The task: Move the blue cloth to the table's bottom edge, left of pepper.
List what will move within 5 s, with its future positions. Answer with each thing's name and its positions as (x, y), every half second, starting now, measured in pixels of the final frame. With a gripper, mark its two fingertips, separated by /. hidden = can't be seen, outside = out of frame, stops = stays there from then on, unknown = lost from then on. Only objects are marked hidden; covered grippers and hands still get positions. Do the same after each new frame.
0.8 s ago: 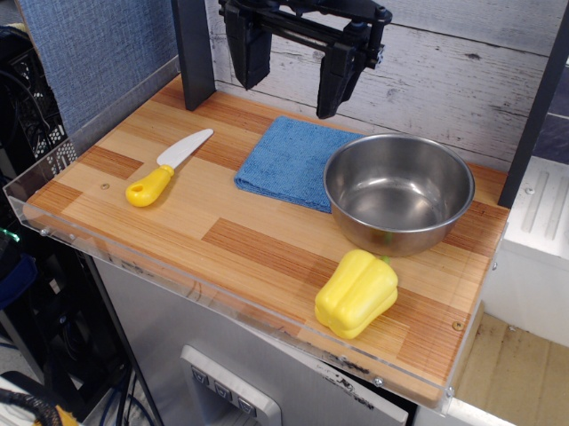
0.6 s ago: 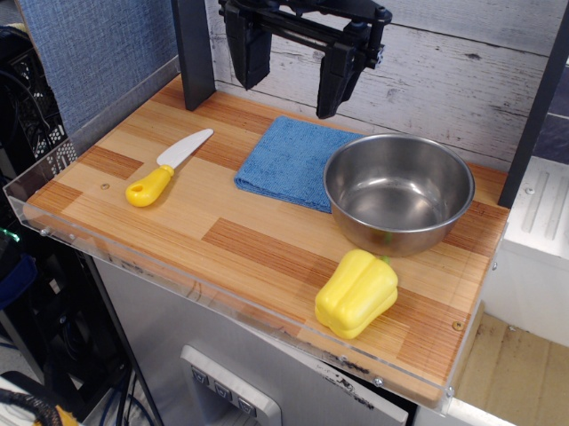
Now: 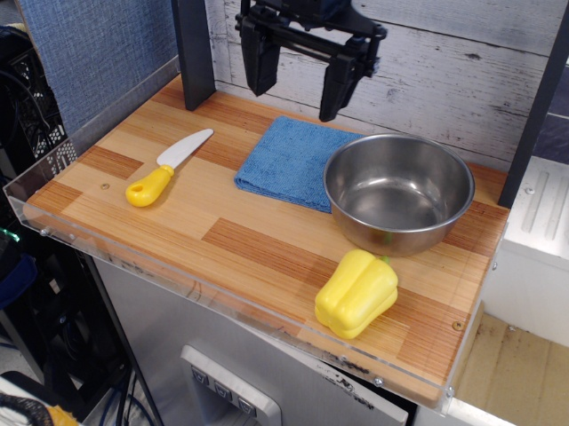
blue cloth: (303, 163) (303, 163) (303, 163) (303, 163) (306, 164) (309, 166) (310, 171) (297, 188) (280, 216) (265, 245) (261, 251)
steel bowl: (398, 194) (398, 194) (398, 194) (398, 194) (401, 195) (404, 197) (409, 201) (413, 204) stops
black robot gripper: (261, 93)/(326, 120) (250, 115)/(308, 138) (254, 130)/(308, 154) (260, 130)/(311, 152) (265, 143)/(314, 164) (269, 160)/(317, 179) (272, 167)/(319, 187) (260, 181)/(307, 204) (240, 203)/(288, 230) (221, 225)/(268, 256) (213, 169)/(268, 195)

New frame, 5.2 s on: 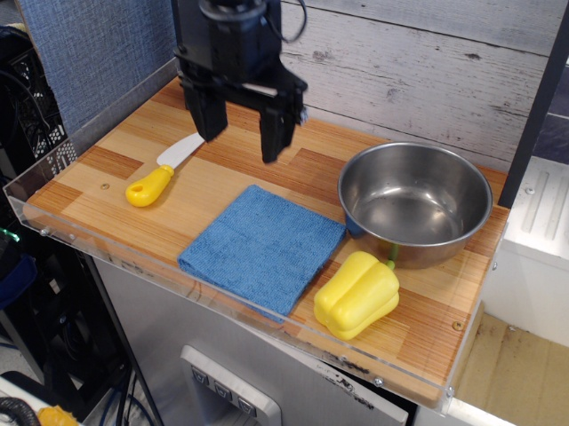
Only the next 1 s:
black robot gripper: (212, 138)/(269, 162) (202, 122)/(259, 145) (201, 122)/(259, 145)

